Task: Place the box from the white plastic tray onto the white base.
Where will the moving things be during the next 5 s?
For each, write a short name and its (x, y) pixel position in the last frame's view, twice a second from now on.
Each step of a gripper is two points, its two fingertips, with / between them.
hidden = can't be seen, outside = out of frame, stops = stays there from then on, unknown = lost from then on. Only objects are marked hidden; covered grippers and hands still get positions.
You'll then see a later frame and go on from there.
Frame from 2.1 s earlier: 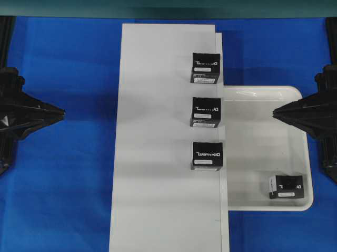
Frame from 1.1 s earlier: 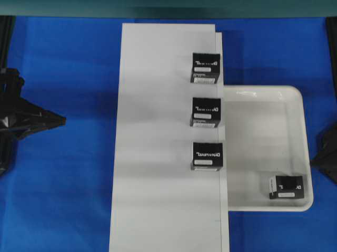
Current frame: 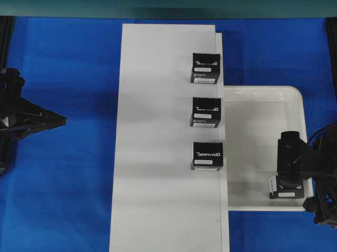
black box with white label: (286, 187) (286, 187) (286, 187) (286, 185) (286, 183) (306, 179) (317, 174) (277, 189) (231, 204) (210, 208) (206, 207)
robot's left gripper: (60, 123)/(60, 123) (61, 123)/(61, 123) (61, 123)/(61, 123) (62, 123)/(62, 123) (62, 123)/(62, 123) (63, 124)/(63, 124) (63, 124)/(63, 124) (63, 130)/(63, 130) (63, 130)/(63, 130) (59, 130)/(59, 130) (54, 129)/(54, 129)
robot's right gripper: (306, 213)/(304, 177) (295, 209)/(294, 170) (291, 206)/(290, 169) (287, 202)/(286, 166) (287, 197)/(287, 176) (310, 194)/(308, 169) outside/(335, 160) (285, 207)/(284, 177) (230, 221)/(232, 192) (204, 226)/(208, 199) (203, 225)/(205, 199)

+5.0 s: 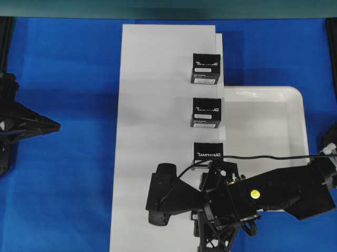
robot's left gripper: (54, 129)/(54, 129) (53, 129)/(53, 129) (53, 129)/(53, 129) (53, 129)/(53, 129) (54, 129)/(54, 129) (53, 131)/(53, 131) (52, 134)/(52, 134) (50, 133)/(50, 133) (46, 131)/(46, 131) (34, 126)/(34, 126) (27, 123)/(27, 123)
robot's right gripper: (203, 225)/(205, 199) (203, 224)/(205, 198) (205, 222)/(207, 197) (203, 227)/(205, 188) (200, 231)/(200, 188) (190, 225)/(191, 179) (193, 191)/(196, 140) (238, 138)/(240, 86) (288, 120)/(289, 68) (317, 120)/(317, 72) (322, 127)/(319, 80)

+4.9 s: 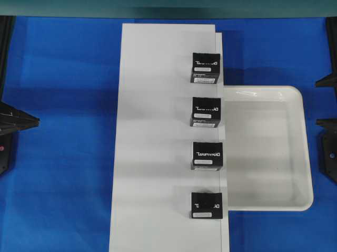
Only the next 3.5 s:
robot's left gripper: (27, 123)/(27, 123) (27, 123)/(27, 123) (28, 123)/(28, 123) (25, 112)/(25, 112) (34, 102)/(34, 102) (39, 123)/(39, 124) (26, 134)/(26, 134) (28, 136)/(28, 136)
robot's right gripper: (322, 126)/(320, 79) (324, 128)/(321, 81) (321, 130)/(319, 84) (320, 133)/(316, 88) (316, 135)/(313, 92) stops

